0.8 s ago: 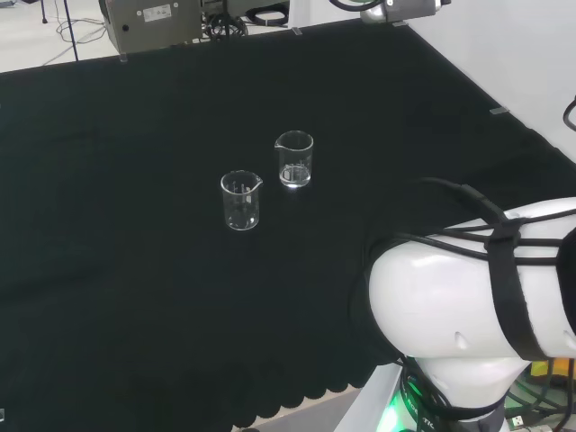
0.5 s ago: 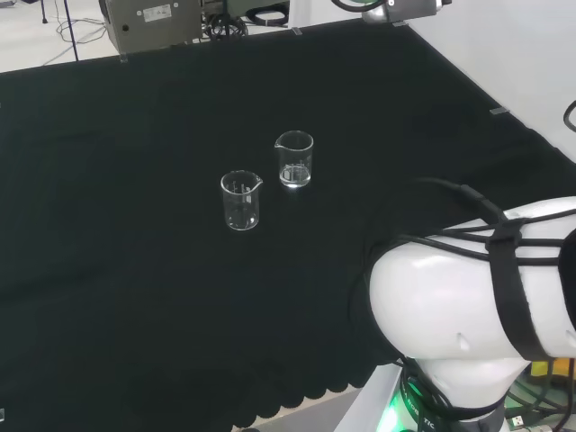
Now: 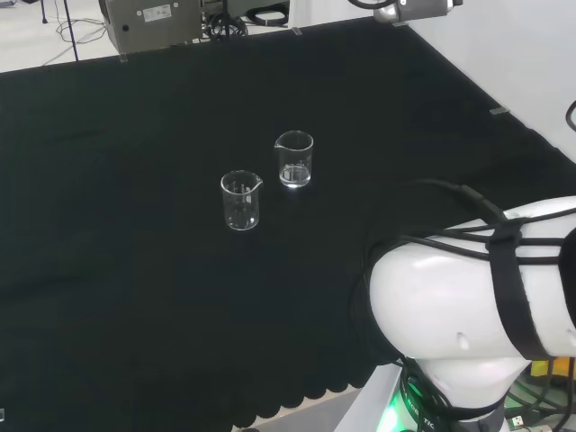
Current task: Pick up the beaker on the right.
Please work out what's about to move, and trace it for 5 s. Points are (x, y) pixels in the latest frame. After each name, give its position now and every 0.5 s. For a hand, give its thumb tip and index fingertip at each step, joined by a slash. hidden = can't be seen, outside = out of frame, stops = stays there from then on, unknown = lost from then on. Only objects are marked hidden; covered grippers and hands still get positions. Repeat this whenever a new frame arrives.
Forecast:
white and black robot hand: outside outside (296, 24)/(304, 2) (297, 52)/(305, 19) (302, 81)/(311, 41) (304, 104)/(313, 65) (304, 128)/(310, 91) (304, 139)/(305, 102) (301, 148)/(298, 110) (299, 156)/(292, 117) (297, 160)/(288, 119)

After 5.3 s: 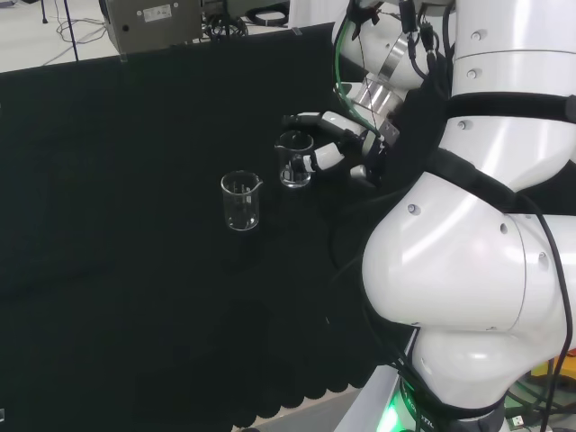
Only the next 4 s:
clear glass beaker: (294, 159) (294, 159) (294, 159) (294, 159) (294, 159) (293, 160) (291, 157) (296, 137) (305, 127)
white and black robot hand: (293, 164)/(284, 121) (289, 165)/(282, 123) (285, 168)/(277, 131) (285, 168)/(277, 132) (285, 169)/(278, 135) (280, 170)/(276, 141) (273, 168)/(274, 141) (278, 149)/(277, 121) (287, 140)/(285, 110)

